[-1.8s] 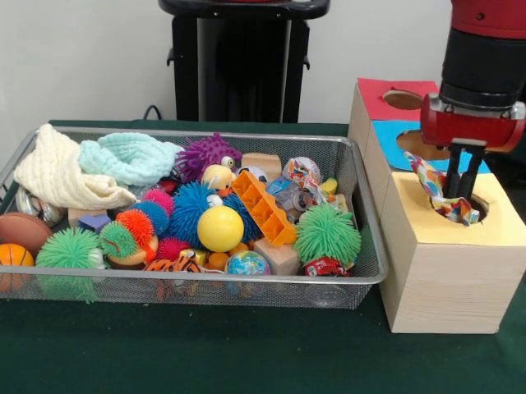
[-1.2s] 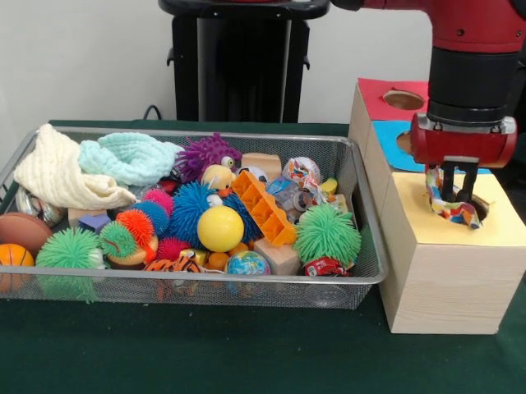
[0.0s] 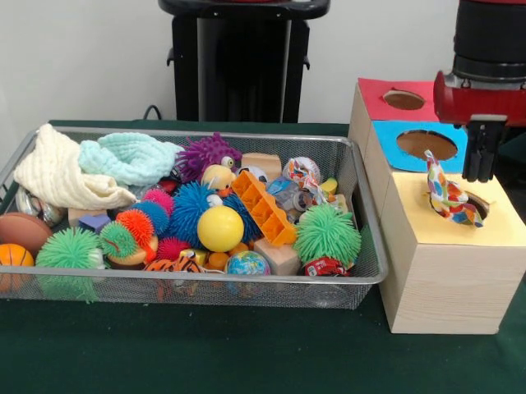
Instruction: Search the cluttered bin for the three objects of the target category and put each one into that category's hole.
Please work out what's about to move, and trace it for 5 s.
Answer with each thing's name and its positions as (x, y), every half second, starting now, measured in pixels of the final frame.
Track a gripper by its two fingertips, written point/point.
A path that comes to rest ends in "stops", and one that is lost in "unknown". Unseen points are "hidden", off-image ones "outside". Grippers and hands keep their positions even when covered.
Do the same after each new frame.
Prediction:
polka-dot crumpled wrapper: (451, 196) (451, 196) (451, 196) (451, 196) (451, 196) (452, 197) (455, 199) (460, 202) (464, 202) (465, 195) (467, 195)
gripper: (472, 179)/(472, 179) (471, 174)/(471, 174) (429, 185)/(429, 185) (397, 202)/(397, 202) (386, 200)/(386, 200) (399, 189)/(399, 189) (421, 182)/(421, 182) (432, 206)/(432, 206) (434, 213)/(434, 213) (441, 196)/(441, 196) (444, 195)/(444, 195)

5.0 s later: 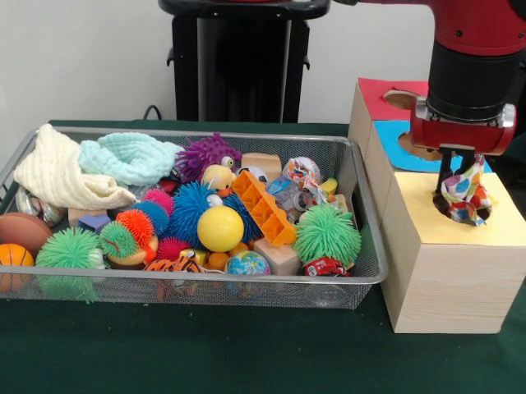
polka-dot crumpled wrapper: (467, 195) (463, 203) (462, 220) (464, 218) (470, 211) (459, 205) (449, 206) stops
gripper: (444, 195)/(444, 195) (442, 209)/(442, 209) (437, 260)/(437, 260) (440, 258)/(440, 258) (444, 224)/(444, 224) (454, 144)/(454, 144) (444, 130)/(444, 130) (374, 142)/(374, 142) (302, 141)/(302, 141) (295, 142)/(295, 142) (321, 158)/(288, 151)

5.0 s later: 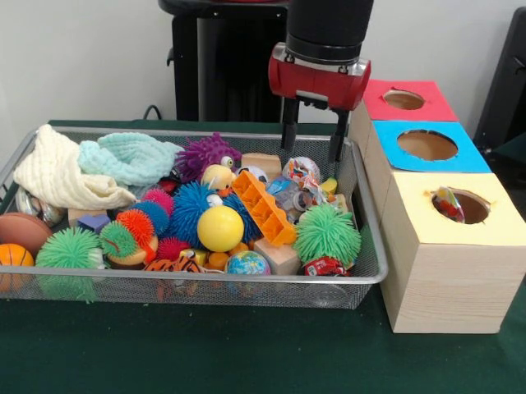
gripper: (321, 158)/(289, 150) (313, 159)/(281, 152) (306, 160)/(274, 153) (315, 169)/(283, 163) (316, 176)/(287, 171) (327, 166)/(300, 161) (330, 168)/(302, 163) (319, 194)/(291, 189) (324, 200)/(296, 195) (325, 193)/(298, 188) (303, 184)/(303, 184)

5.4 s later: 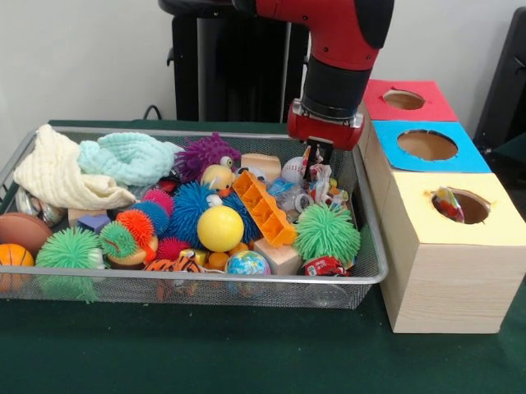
polka-dot crumpled wrapper: (322, 183) (311, 165) (315, 146) (367, 127) (415, 120) (434, 132) (433, 147) (450, 132) (472, 127) (475, 143) (457, 167)
gripper: (310, 181)/(310, 181) (296, 155)/(296, 155) (297, 124)/(297, 124) (348, 104)/(348, 104) (398, 88)/(398, 88) (412, 112)/(412, 112) (410, 133)/(410, 133) (426, 108)/(426, 108) (449, 98)/(449, 98) (449, 121)/(449, 121) (428, 145)/(428, 145)

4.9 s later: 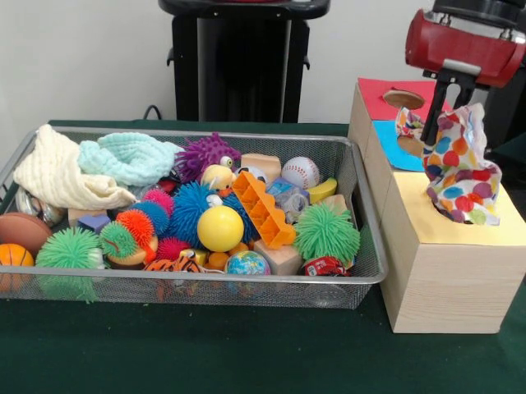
polka-dot crumpled wrapper: (457, 165) (456, 173) (458, 175) (446, 181) (363, 231) (342, 241) stops
gripper: (430, 142)/(430, 142) (429, 151)/(429, 151) (436, 152)/(436, 152) (434, 155)/(425, 153) (443, 158)/(407, 150) (442, 151)/(407, 142) (427, 148)/(391, 138) (360, 164)/(324, 153) (362, 178)/(326, 168) (377, 196)/(343, 188) (376, 212)/(344, 204)

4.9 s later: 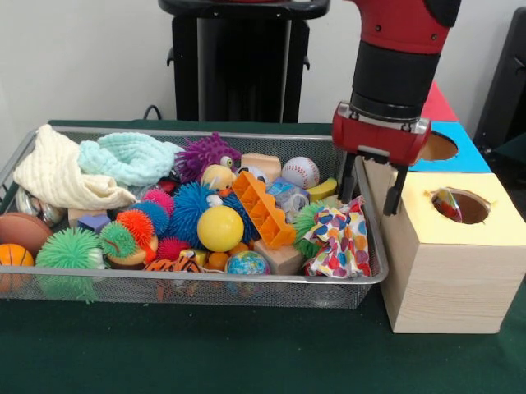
polka-dot crumpled wrapper: (340, 241) (339, 241) (337, 242) (339, 245) (344, 248) (344, 249) (338, 246) (335, 244) (334, 244) (329, 246) (328, 248)
gripper: (379, 210)/(346, 201) (367, 221)/(336, 213) (363, 227)/(333, 218) (356, 226)/(339, 221) (347, 225)/(347, 225) (348, 225)/(348, 225) (363, 226)/(337, 219) (360, 227)/(328, 218) (359, 229)/(327, 220) (347, 245)/(317, 235) (344, 248)/(318, 240)

